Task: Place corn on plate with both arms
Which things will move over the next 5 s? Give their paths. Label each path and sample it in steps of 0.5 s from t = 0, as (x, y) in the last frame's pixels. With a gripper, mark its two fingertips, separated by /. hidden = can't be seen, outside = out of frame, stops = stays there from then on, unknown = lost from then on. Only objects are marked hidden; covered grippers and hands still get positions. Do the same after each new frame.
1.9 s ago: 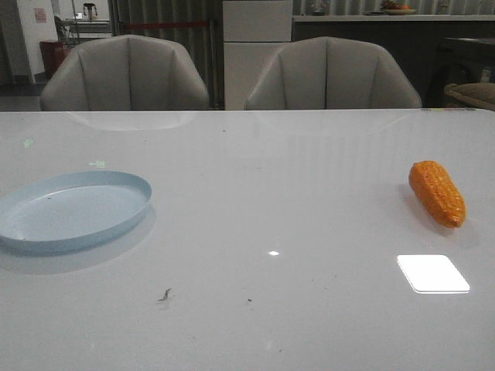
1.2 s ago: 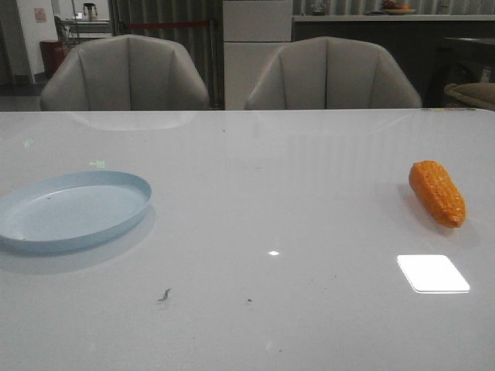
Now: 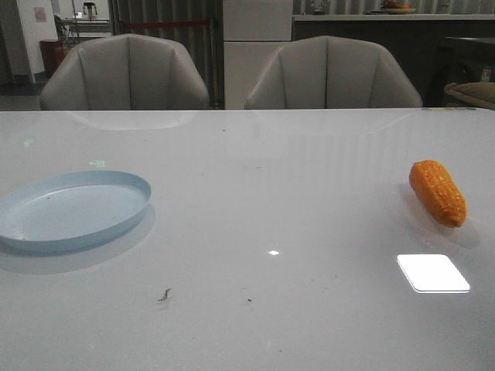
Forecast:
light blue plate: (71, 211) (71, 211) (71, 211) (72, 211) (81, 201) (123, 145) (171, 93) (218, 121) (247, 196) (254, 215) (254, 215)
robot's left gripper: outside outside outside/(22, 149) outside/(33, 210) (9, 211)/(26, 211) (23, 180)/(33, 180) (109, 99)/(116, 93) (195, 152)/(203, 147) (187, 190)/(199, 189) (168, 156)/(195, 157) outside
robot's right gripper: outside outside outside outside outside outside outside outside outside outside (493, 41)/outside

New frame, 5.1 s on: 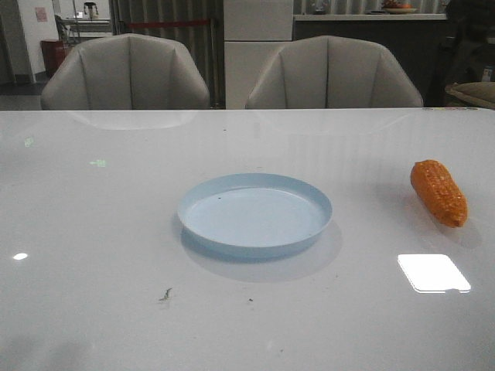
orange corn cob: (438, 193) (438, 193) (437, 191) (415, 163) (302, 154) (253, 196) (252, 205) stops
robot's right gripper: (453, 83)/outside (421, 174)/(467, 183) (423, 188)/(462, 194) (401, 159)/(435, 165) (255, 120)/(286, 122) (220, 207)/(252, 204) (209, 183)/(250, 181) outside outside outside outside

